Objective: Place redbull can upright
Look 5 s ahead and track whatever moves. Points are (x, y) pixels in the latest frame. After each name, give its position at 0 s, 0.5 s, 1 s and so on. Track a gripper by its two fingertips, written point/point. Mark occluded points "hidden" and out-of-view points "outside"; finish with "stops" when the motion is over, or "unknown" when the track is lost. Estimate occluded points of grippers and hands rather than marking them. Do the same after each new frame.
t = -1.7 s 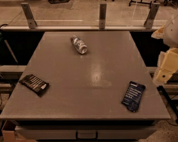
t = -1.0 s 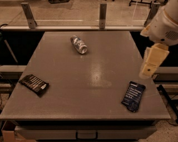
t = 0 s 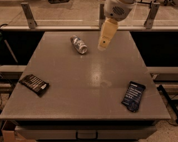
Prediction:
silver Red Bull can: (79, 45) (79, 45) (79, 45) (79, 45) (79, 45) (79, 45) (79, 45) (79, 45) (79, 44) (80, 43) (83, 35)
robot gripper with yellow fingers: (101, 49)/(105, 20) (86, 44)/(95, 19) (70, 42)/(86, 20) (64, 42)/(86, 24) (61, 43)/(87, 28) (61, 46)/(87, 32) (61, 48)/(88, 36) (65, 49)/(85, 40) (69, 48)/(82, 41) (72, 44)/(80, 38) (73, 35)/(81, 29)

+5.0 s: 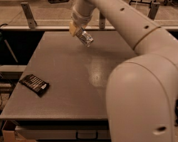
silver Red Bull can: (83, 35) (83, 31) (84, 29) (86, 30) (91, 31) (93, 33) (92, 38) (93, 44) (96, 46) (99, 47) (100, 49)
robot gripper with yellow fingers: (73, 35)/(81, 29) (72, 30)/(80, 24) (74, 28)/(80, 22) (77, 27)/(82, 21) (82, 28)/(85, 21) (85, 30)/(87, 23) (85, 35)/(87, 27) (86, 40)/(88, 33) (90, 43)/(92, 35) (94, 45)/(96, 36) (96, 49)/(98, 36)

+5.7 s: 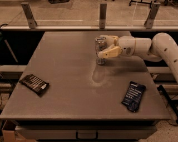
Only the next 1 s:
robot gripper with yellow fingers: (99, 55)/(100, 37) (110, 54)/(117, 32) (128, 48)/(140, 25)

